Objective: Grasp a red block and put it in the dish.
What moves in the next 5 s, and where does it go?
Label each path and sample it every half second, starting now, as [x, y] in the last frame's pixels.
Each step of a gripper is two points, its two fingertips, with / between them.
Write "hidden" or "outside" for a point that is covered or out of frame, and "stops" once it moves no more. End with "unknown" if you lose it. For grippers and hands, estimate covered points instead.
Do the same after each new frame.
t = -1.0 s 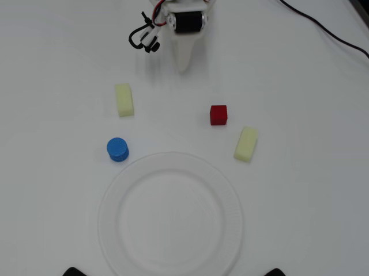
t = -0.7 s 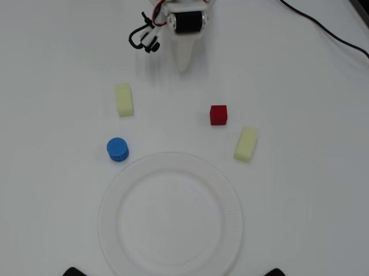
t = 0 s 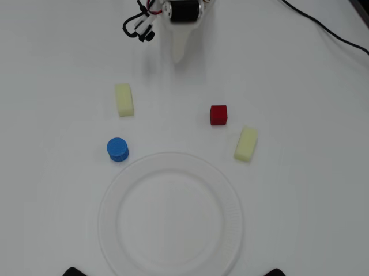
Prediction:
red block: [219, 115] [219, 115] [219, 115] [216, 116] [214, 116] [212, 117] [198, 141] [183, 166] [169, 190] stops
white robot gripper: [176, 63]/[176, 60] [208, 91]/[205, 84] [235, 124]/[220, 103] [228, 126]/[217, 108] [222, 128]/[214, 113] [216, 131]/[211, 117] [201, 154]/[197, 140] [186, 178]/[184, 164] [171, 201]/[170, 187] [181, 154]/[177, 130] [195, 107]/[187, 83]

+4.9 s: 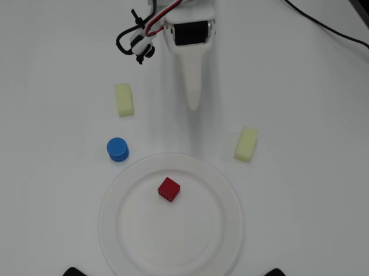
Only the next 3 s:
white robot gripper: [194, 110]/[186, 84] [199, 97]/[188, 79] [199, 85]/[193, 77] [193, 75]/[191, 73] [189, 72]/[188, 70] stops

